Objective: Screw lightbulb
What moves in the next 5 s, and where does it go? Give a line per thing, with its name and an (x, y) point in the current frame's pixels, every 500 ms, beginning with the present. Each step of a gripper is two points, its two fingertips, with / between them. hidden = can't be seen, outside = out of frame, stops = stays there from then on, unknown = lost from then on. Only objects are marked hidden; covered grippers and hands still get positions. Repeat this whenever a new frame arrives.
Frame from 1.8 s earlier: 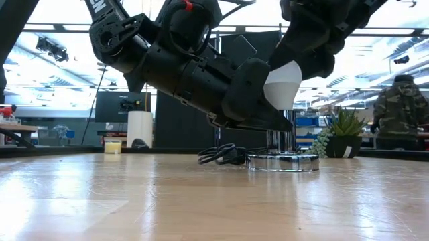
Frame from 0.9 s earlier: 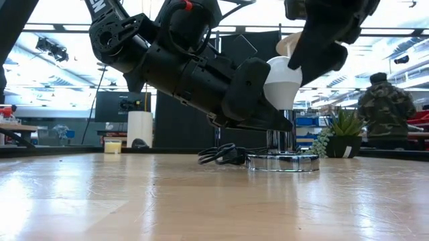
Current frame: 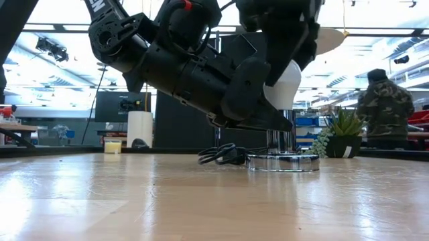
robot's right gripper: (269, 85)/(279, 94) (264, 88)/(281, 99) (267, 87)/(284, 100) (262, 85)/(281, 100) (268, 89)/(284, 100) (259, 97)/(276, 109) (264, 100)/(277, 109) (287, 103)/(269, 108) (295, 110)/(258, 105) (316, 88)/(277, 88) (312, 68)/(299, 78)

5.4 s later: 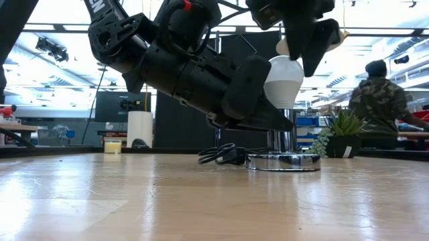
robot's right gripper: (295, 60)/(308, 76) (273, 85)/(296, 93) (260, 93)/(282, 101) (258, 93)/(282, 101) (266, 94)/(277, 101) (295, 100)/(263, 97) (295, 90)/(259, 84) (274, 77)/(277, 87) (261, 92)/(280, 97) (262, 95)/(280, 98) (261, 92)/(274, 103)

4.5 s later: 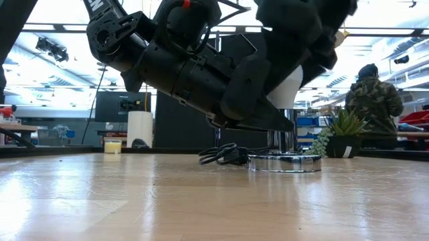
white light bulb: (282, 82) (282, 82) (282, 82) (285, 78) (290, 75) (294, 72) (292, 73) (289, 74) stops
chrome lamp base: (284, 145) (284, 145) (284, 145) (287, 146) stops
robot's left gripper: (279, 131)/(291, 130) (278, 133)/(290, 132) (278, 133)/(290, 132) (281, 133)/(292, 133) (292, 132)/(298, 134) (290, 132)/(297, 132) (289, 135)/(296, 136) (288, 134)/(296, 135) (285, 134)/(294, 135) stops
robot's right gripper: (262, 95)/(280, 98) (261, 92)/(274, 103) (255, 89)/(267, 99) (262, 87)/(263, 94) (289, 85)/(266, 88) (305, 91)/(278, 86) (319, 96)/(292, 98) (308, 81)/(293, 95) (286, 102)/(279, 108) (307, 114)/(310, 120) (300, 91)/(291, 102)

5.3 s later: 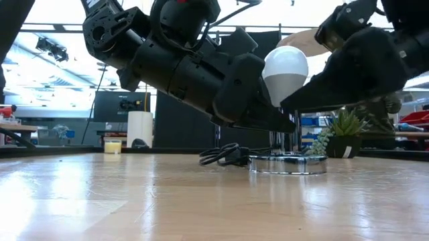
white light bulb: (285, 78) (281, 80) (283, 77) (282, 76) (282, 76) (282, 76) (275, 100) (267, 125) (261, 144) (261, 146) hidden
chrome lamp base: (287, 146) (284, 146) (286, 146) (285, 146) (285, 146) (285, 146) (283, 146) (282, 145) (280, 145) stops
robot's left gripper: (280, 135)/(291, 135) (279, 136)/(290, 137) (280, 136)/(291, 137) (279, 135)/(290, 136) (279, 135)/(289, 136) (278, 135)/(289, 136) (277, 135)/(288, 136) (276, 136)/(287, 137) (269, 144)/(284, 147) (262, 147)/(279, 150) (259, 147)/(276, 150)
robot's right gripper: (281, 106)/(278, 110) (295, 113)/(300, 113) (299, 100)/(295, 107) (289, 92)/(283, 101) (290, 81)/(281, 96) (270, 97)/(267, 105) (278, 106)/(283, 107) (305, 108)/(310, 109) (279, 128)/(293, 135) (263, 127)/(280, 134) (257, 131)/(275, 138)

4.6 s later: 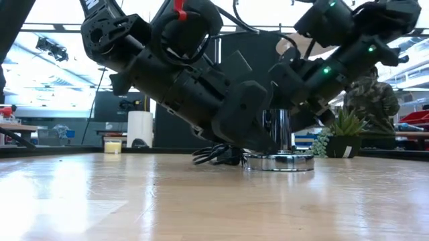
white light bulb: (261, 146) hidden hidden hidden hidden hidden hidden (271, 119) (316, 124) (342, 147) (344, 148)
coiled black power cord: (220, 155) (222, 155) (223, 155) stops
robot's right gripper: (259, 126)/(277, 133) (257, 132)/(274, 139) (257, 133)/(272, 138) (256, 134)/(270, 141) (242, 143)/(257, 147) (251, 149)/(258, 152) (264, 146)/(268, 147) (260, 122)/(264, 126) (321, 128)/(324, 132) (347, 155)/(350, 158) (348, 159)/(350, 163)

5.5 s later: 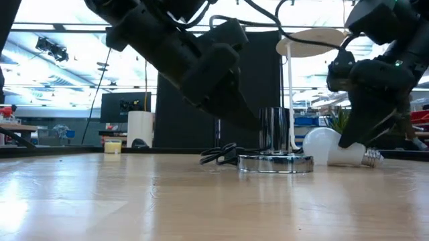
robot's left gripper: (250, 128)/(262, 132) (241, 117)/(249, 119) (226, 52)/(230, 39) (197, 34)/(194, 25) (172, 33)/(171, 32) (147, 43)/(147, 43) (137, 52)/(137, 52) (117, 59)/(117, 59) (112, 63)/(112, 63) (110, 52)/(110, 52) (74, 19)/(74, 19)
robot's right gripper: (341, 146)/(343, 152) (345, 95)/(338, 110) (354, 34)/(336, 53) (359, 29)/(349, 37) (359, 35)/(358, 35) (361, 53)/(361, 53) (367, 62)/(367, 62) (370, 64)/(370, 64) (377, 82)/(377, 82) (378, 72)/(378, 72) outside

